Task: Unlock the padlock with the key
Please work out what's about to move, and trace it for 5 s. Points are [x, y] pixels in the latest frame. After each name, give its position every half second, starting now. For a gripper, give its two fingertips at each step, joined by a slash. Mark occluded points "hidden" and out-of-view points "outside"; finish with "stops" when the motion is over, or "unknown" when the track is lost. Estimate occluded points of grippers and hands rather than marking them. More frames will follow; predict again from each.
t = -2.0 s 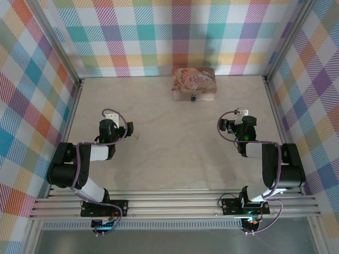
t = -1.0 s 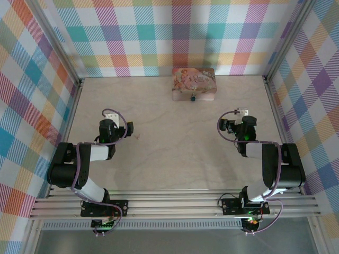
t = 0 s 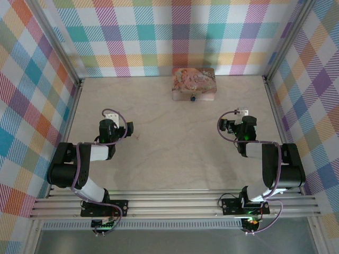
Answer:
pink decorated tin box: [194, 84] [194, 84] [194, 84] [194, 84] [194, 84] [194, 84] [194, 84] [192, 92] [190, 100] [186, 108] [180, 115]
small blue padlock: [193, 98] [193, 98] [193, 98] [193, 98] [193, 98] hidden [193, 98] [192, 106] [190, 114] [187, 122] [180, 131]
robot's left gripper: [111, 123]/[128, 122] [109, 122]/[126, 121] [115, 110]/[129, 107] [128, 113]/[139, 107] [131, 118]/[142, 112] [132, 121]/[143, 115] [134, 121]/[145, 115] [134, 122]/[145, 115] [135, 121]/[145, 114] [139, 121]/[148, 114] [143, 119]/[151, 113]
robot's right gripper: [223, 118]/[241, 118] [224, 114]/[242, 115] [218, 92]/[234, 97] [189, 86]/[201, 86] [186, 95]/[193, 93] [188, 110]/[194, 108] [183, 81]/[192, 80] [182, 86]/[190, 85] [185, 95]/[192, 93] [173, 114]/[181, 113] [176, 112]/[186, 113]

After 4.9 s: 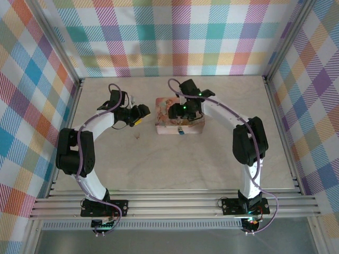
pink decorated tin box: [180, 115] [180, 115] [192, 111] stops
small blue padlock: [181, 131] [179, 131] [190, 126] [190, 126] [190, 126] [190, 126] hidden hidden hidden hidden hidden
robot's left gripper: [142, 120]/[150, 114] [156, 118]/[162, 113] [169, 111]/[176, 106] [169, 111]/[177, 107] [141, 111]/[152, 106] [133, 134]/[141, 131] [134, 138]/[142, 135] [135, 141]/[140, 139] [135, 140]/[139, 139] [134, 139]/[140, 138] [135, 137]/[140, 135]
robot's right gripper: [171, 116]/[182, 116] [201, 110]/[212, 114] [202, 114]/[213, 118] [201, 114]/[212, 118] [202, 113]/[213, 118] [185, 127]/[196, 130] stops

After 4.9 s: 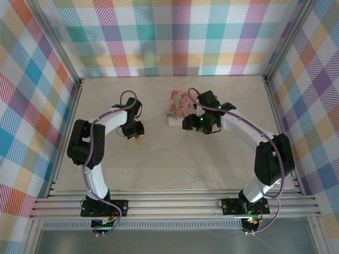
small metal keys: [137, 137] [137, 137] [140, 133] [148, 126] [162, 108] [168, 105] [169, 106] [169, 107] [170, 109] [170, 110] [172, 116]
robot's left gripper: [134, 137]/[140, 135] [137, 136]/[138, 136] [140, 134]/[140, 134] [147, 123]/[147, 123] [161, 105]/[161, 105] [168, 103]/[168, 103] [168, 104]/[169, 104] [169, 105]/[169, 105] [168, 106]/[168, 106] [166, 107]/[171, 106] [166, 109]/[170, 112]
robot's right gripper: [184, 128]/[195, 129] [184, 128]/[195, 130] [188, 124]/[199, 127] [184, 124]/[190, 126] [174, 117]/[177, 116] [167, 119]/[171, 114] [166, 115]/[168, 110] [166, 113]/[166, 112] [167, 117]/[167, 116] [169, 122]/[169, 121] [171, 125]/[172, 125]

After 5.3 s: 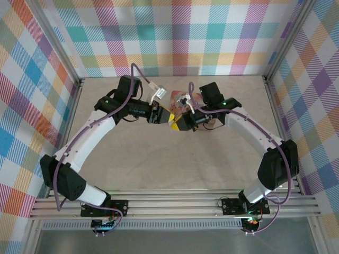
small metal keys: [173, 121] [175, 120] [174, 112] [174, 104] [177, 101] [176, 102] [173, 103] [171, 105] [181, 120] [181, 118] [181, 117]
robot's left gripper: [171, 114]/[174, 117] [176, 117]/[176, 117] [171, 115]/[171, 115] [171, 100]/[171, 100] [175, 98]/[175, 98] [174, 96]/[174, 96] [170, 101]/[173, 98] [165, 102]/[169, 103] [178, 117]/[180, 118] stops
robot's right gripper: [172, 127]/[172, 127] [172, 127]/[172, 127] [183, 111]/[187, 111] [182, 103]/[184, 106] [179, 98]/[181, 101] [177, 97]/[177, 98] [176, 98]/[176, 98] [180, 108]/[180, 108] [181, 113]/[182, 112] [181, 115]/[181, 114] [182, 112]/[183, 110]

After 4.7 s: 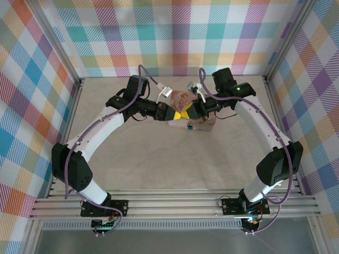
small metal keys: [181, 117] [181, 116] [180, 107] [179, 107] stops
robot's left gripper: [180, 117]/[180, 117] [179, 115]/[179, 115] [178, 106]/[178, 106] [178, 104]/[178, 104] [176, 105]/[177, 105] [174, 101]/[176, 100] [175, 104]/[176, 103] stops
robot's right gripper: [182, 115]/[182, 115] [184, 102]/[187, 100] [184, 99]/[186, 101] [179, 99]/[181, 102] stops

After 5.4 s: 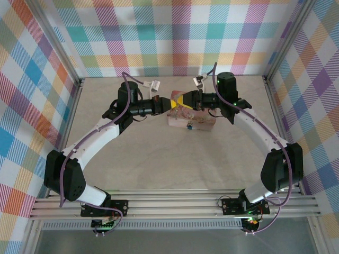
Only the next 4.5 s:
robot's left gripper: [176, 105]/[176, 105] [177, 102]/[177, 102] [168, 101]/[172, 100] [174, 103]/[176, 101] [180, 98]/[181, 97] [180, 100]/[181, 99] [180, 101]/[181, 100] [180, 101]/[180, 100] stops

